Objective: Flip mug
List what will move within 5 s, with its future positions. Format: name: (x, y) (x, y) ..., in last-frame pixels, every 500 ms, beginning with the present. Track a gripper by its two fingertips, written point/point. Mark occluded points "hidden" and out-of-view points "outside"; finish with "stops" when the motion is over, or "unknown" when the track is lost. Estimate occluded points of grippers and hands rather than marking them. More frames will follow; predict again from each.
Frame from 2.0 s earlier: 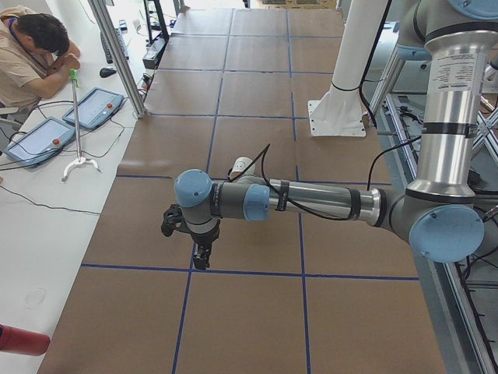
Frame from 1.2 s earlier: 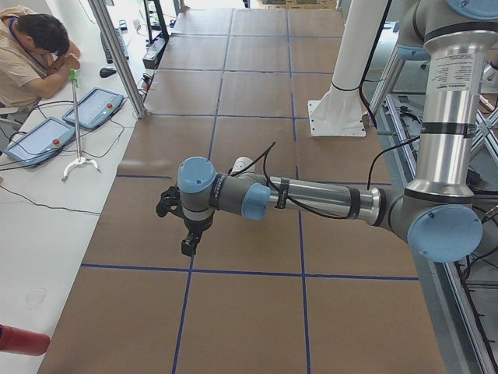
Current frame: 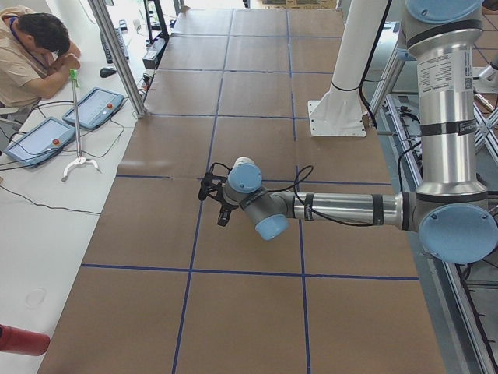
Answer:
white mug with black handle: (242, 170) (242, 170) (242, 170) (242, 169) (243, 167) (243, 164) (237, 150) (235, 132) (236, 113) (239, 107) (242, 110)
robot's left gripper: (222, 219)/(229, 196) (240, 200)/(245, 178) (236, 186)/(239, 165) (233, 178)/(236, 158) (239, 172)/(242, 153) (250, 161)/(251, 156) (239, 140)/(239, 139) (236, 125)/(236, 124) (231, 105)/(231, 104) (238, 103)/(238, 102) (242, 108)/(242, 107)

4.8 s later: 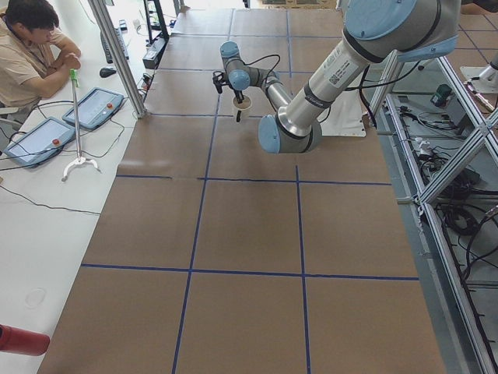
robot's left gripper: (241, 106)/(241, 105) (243, 109)/(241, 105) (235, 101)/(232, 87) (209, 133)/(215, 118) (192, 224)/(204, 202) (204, 277)/(216, 250) (207, 282)/(219, 254) stops

